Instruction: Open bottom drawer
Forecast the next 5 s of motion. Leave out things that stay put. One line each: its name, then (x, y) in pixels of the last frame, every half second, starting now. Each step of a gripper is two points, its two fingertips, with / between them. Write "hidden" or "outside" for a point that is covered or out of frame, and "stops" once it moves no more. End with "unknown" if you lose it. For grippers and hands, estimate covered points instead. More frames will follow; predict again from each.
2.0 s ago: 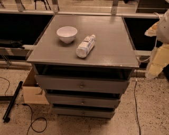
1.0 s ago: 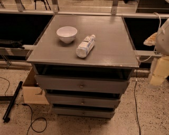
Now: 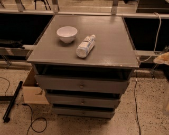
robot gripper with yellow padded fingers: (154, 61)/(166, 114) (152, 71)/(167, 124) (151, 80)/(167, 134) (137, 85)/(161, 134) (133, 83)/(157, 134) (119, 89)/(139, 134) (113, 91)/(133, 134) (109, 90)/(124, 131) (108, 89)/(121, 130) (109, 91)/(122, 131) (111, 96)/(122, 134)

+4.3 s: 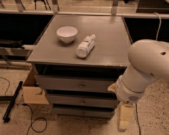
robot gripper with yellow padded fingers: (108, 89)/(122, 131) (110, 94)/(122, 133) (112, 99)/(122, 134) (110, 100)/(118, 134) (103, 102)/(108, 134) (105, 105)/(107, 134) (106, 107)/(106, 134) (108, 108)/(105, 134) (109, 108)/(106, 134) (102, 110)/(95, 134) (98, 110)/(91, 134)

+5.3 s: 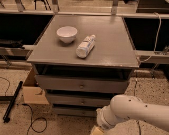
robot gripper with yellow padded fingers: (97, 110)/(90, 134) (96, 113)/(88, 134) (97, 114)/(88, 134) (96, 114)/(87, 134) (96, 114)/(86, 134) (95, 114)/(85, 134) (94, 113)/(82, 134) (98, 114)/(86, 134) (98, 114)/(86, 134) (96, 113)/(85, 134) (95, 113)/(84, 134)

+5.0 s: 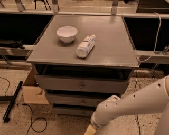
robot gripper with yellow padded fingers: (95, 113)/(84, 134) (96, 115)/(86, 134) (96, 114)/(85, 134) (93, 112)/(82, 134) (93, 112)/(81, 134) (94, 114)/(82, 134) (94, 117)/(83, 134) (92, 117)/(81, 134) (94, 120)/(83, 134) (97, 122)/(86, 134) outside

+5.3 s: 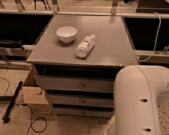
robot gripper with yellow padded fingers: outside outside outside outside outside outside outside (94, 128)/(81, 134) (94, 128)/(81, 134) (95, 129)/(82, 134) (98, 131)/(87, 134)

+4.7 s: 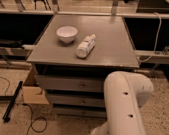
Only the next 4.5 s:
robot gripper with yellow padded fingers: (95, 130)/(82, 134) (99, 131)/(87, 134) (99, 131)/(88, 134) (100, 130)/(91, 134) (101, 130)/(94, 134) (101, 130)/(94, 134) outside outside outside outside

